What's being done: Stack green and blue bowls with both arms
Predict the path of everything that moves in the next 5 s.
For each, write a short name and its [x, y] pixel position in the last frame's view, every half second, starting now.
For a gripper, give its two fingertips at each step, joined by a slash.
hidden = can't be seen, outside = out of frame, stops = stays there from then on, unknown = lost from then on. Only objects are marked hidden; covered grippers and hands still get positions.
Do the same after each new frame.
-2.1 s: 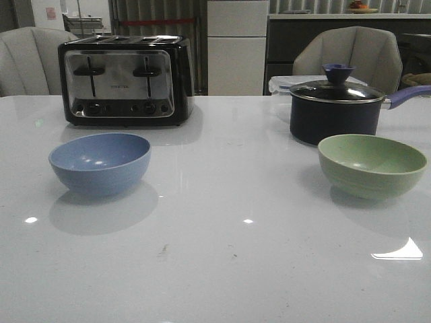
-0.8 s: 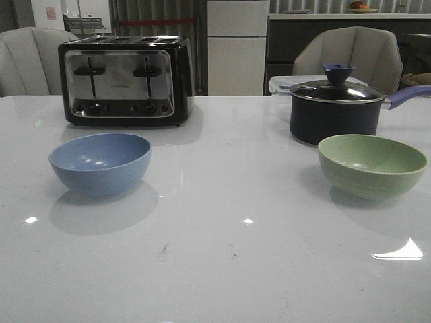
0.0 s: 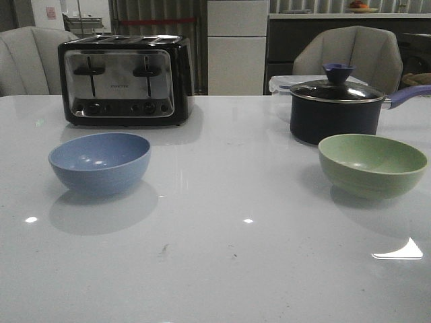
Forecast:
green bowl: [372, 166] [372, 166] [372, 166] [333, 159] [295, 152] [256, 159] [223, 203] stops
robot's right gripper: outside outside outside [404, 172]/outside [396, 152]/[410, 154] [273, 149]/[285, 148] [253, 194]/[268, 191] [241, 102]/[267, 98] [349, 66]/[377, 58] outside outside

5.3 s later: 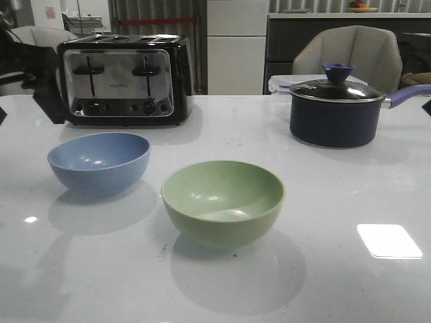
blue bowl: [100, 164] [100, 164] [98, 165] [110, 124] [192, 140] [222, 180] [223, 186] stops
robot's left gripper: [10, 127]/[57, 125] [46, 166]/[84, 164] [61, 166]/[70, 165] [63, 117]/[72, 117] [158, 120]/[166, 121] [184, 162]/[191, 164] [182, 169]/[195, 173] [161, 81]/[186, 84] outside outside outside

